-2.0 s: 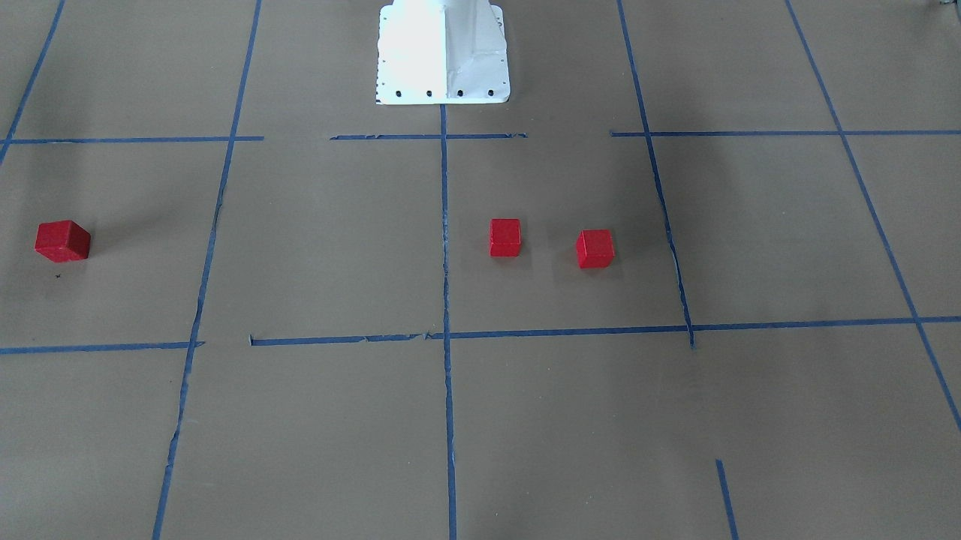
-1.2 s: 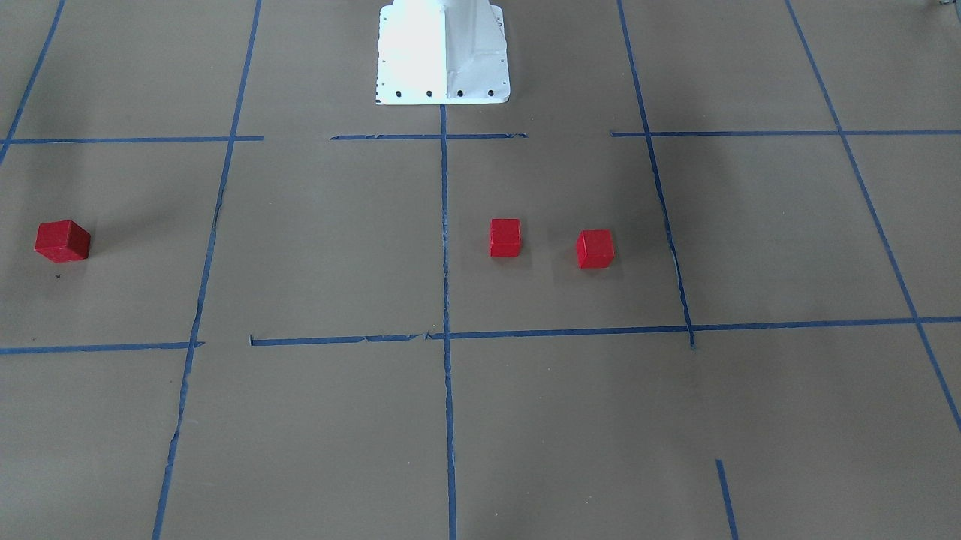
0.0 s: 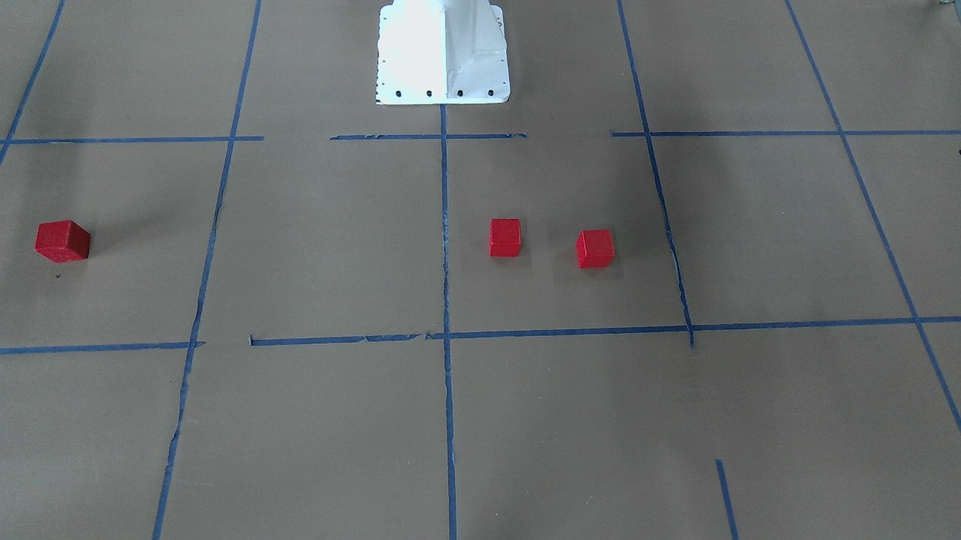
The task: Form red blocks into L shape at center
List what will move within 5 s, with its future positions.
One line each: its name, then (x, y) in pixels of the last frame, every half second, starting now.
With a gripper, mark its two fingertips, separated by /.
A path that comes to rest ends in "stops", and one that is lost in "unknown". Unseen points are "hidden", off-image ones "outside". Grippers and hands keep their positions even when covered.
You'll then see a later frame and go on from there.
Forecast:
red block: (63, 240) (63, 240) (63, 240) (63, 240) (63, 240) (63, 240) (73, 241) (82, 241) (127, 238) (241, 227) (355, 217)
robot's right gripper: outside outside (40, 230)/outside (66, 240)/(4, 254) (65, 240)/(4, 252) (75, 238)/(16, 248) (81, 240)/(30, 249) (78, 242)/(44, 249) (155, 235)/(122, 245) (300, 216)/(270, 223) (411, 198)/(379, 202)

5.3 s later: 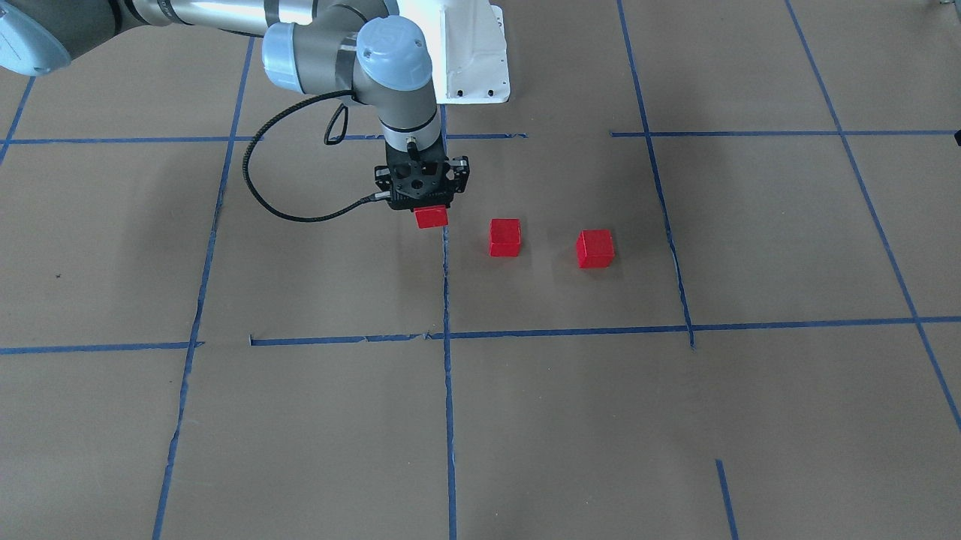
robot's left gripper: outside outside outside outside outside outside outside (941, 168)/(883, 159) (785, 194)/(733, 180) (640, 212)/(588, 199) (562, 226)/(511, 217)
robot's right gripper: (446, 210)/(416, 214) (462, 214)/(432, 215) (462, 214)/(432, 214) (461, 214)/(432, 214) (460, 215)/(431, 215) (465, 213)/(425, 214) (474, 210)/(422, 211) (431, 208)/(375, 209) (361, 212)/(304, 211) (302, 216)/(244, 214) (270, 216)/(213, 211)

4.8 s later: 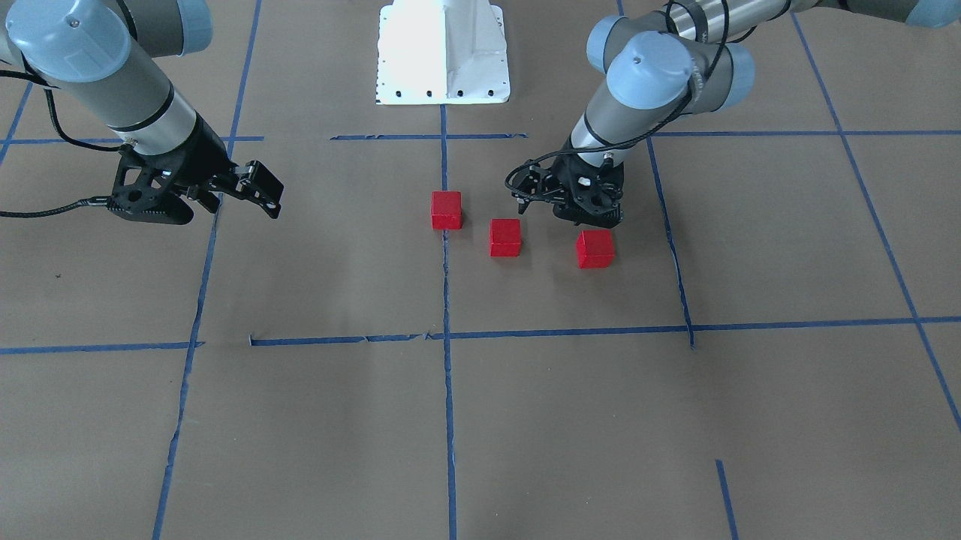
red block: (505, 237) (505, 237) (504, 237) (503, 237) (494, 238) (467, 241) (454, 241) (446, 239) (445, 235) stops
robot's left gripper: (578, 223)/(527, 212) (544, 228)/(493, 221) (533, 233)/(484, 232) (527, 243)/(484, 244) (517, 243)/(487, 245) (485, 247)/(454, 248) (464, 249)/(434, 250) (461, 246)/(431, 246) (460, 244)/(430, 244) (460, 240)/(430, 240) (459, 236)/(429, 236)

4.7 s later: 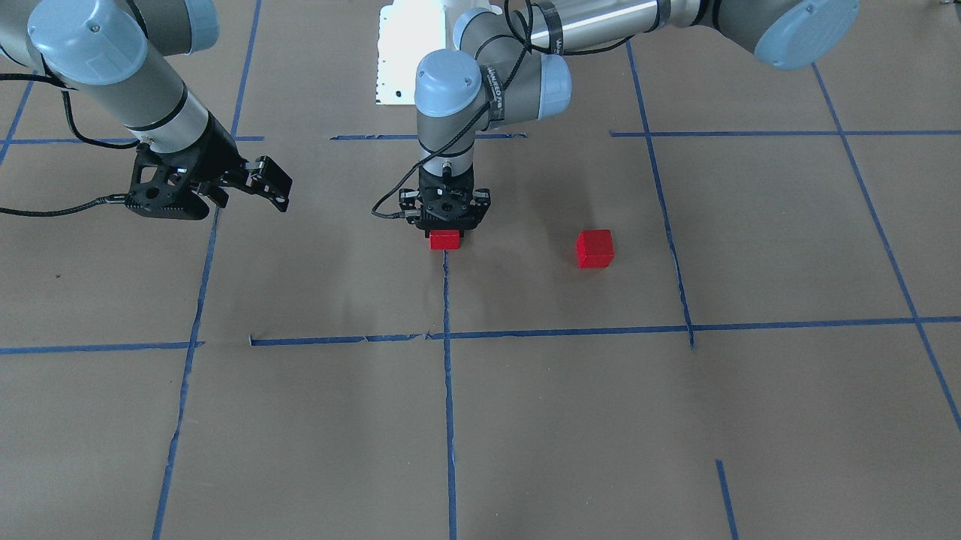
robot's left gripper: (460, 238)/(430, 238) (459, 235)/(429, 235) (459, 235)/(429, 235) (465, 234)/(435, 234) (472, 229)/(426, 229) (476, 216)/(423, 214) (545, 232)/(491, 230) (619, 245)/(566, 247) (635, 258)/(583, 261) (629, 256)/(578, 258) (620, 253)/(573, 255)

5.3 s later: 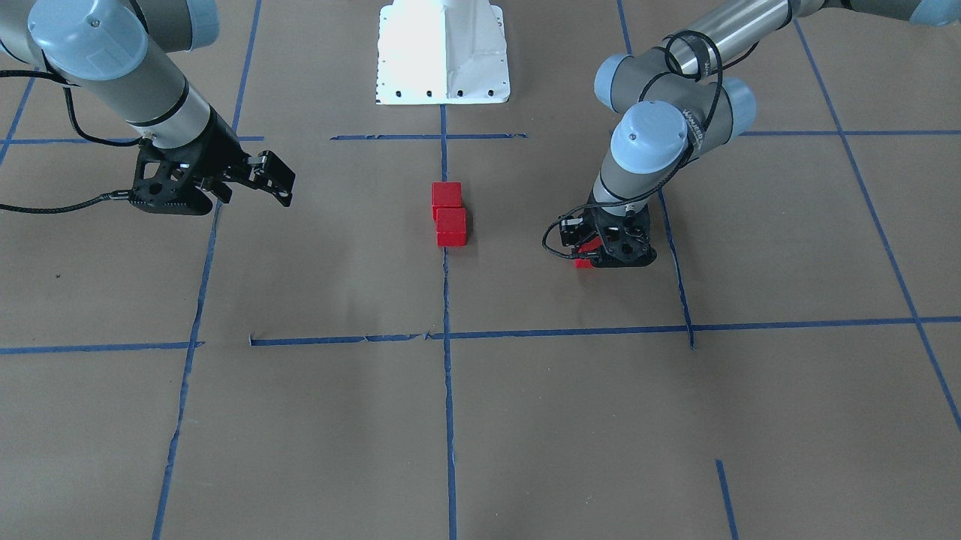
red block: (590, 249) (568, 246) (545, 240) (524, 228) (506, 228) (497, 227) (492, 226) (487, 225) (483, 224) stops
robot's left gripper: (612, 253)/(574, 254) (587, 250)/(558, 257) (558, 236)/(540, 256) (532, 221)/(524, 246) (513, 218)/(512, 243) (493, 224)/(494, 250) (491, 224)/(493, 250) (487, 220)/(489, 246) (482, 217)/(485, 242) stops

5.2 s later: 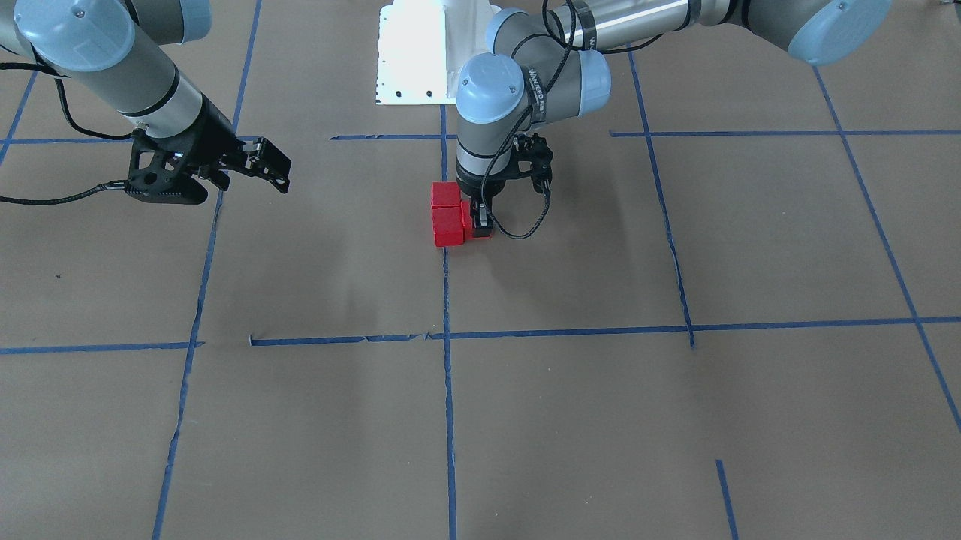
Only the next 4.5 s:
robot's left gripper: (477, 213)/(479, 238) (477, 204)/(481, 245) (472, 200)/(477, 244) (505, 184)/(495, 228) (595, 172)/(568, 207) (718, 174)/(678, 199) (881, 182)/(825, 195) outside/(959, 195) outside outside
robot's right gripper: (284, 191)/(228, 190) (284, 191)/(228, 189) (285, 187)/(229, 186) (254, 185)/(199, 183) (155, 195)/(97, 195) (33, 190)/outside outside outside outside outside

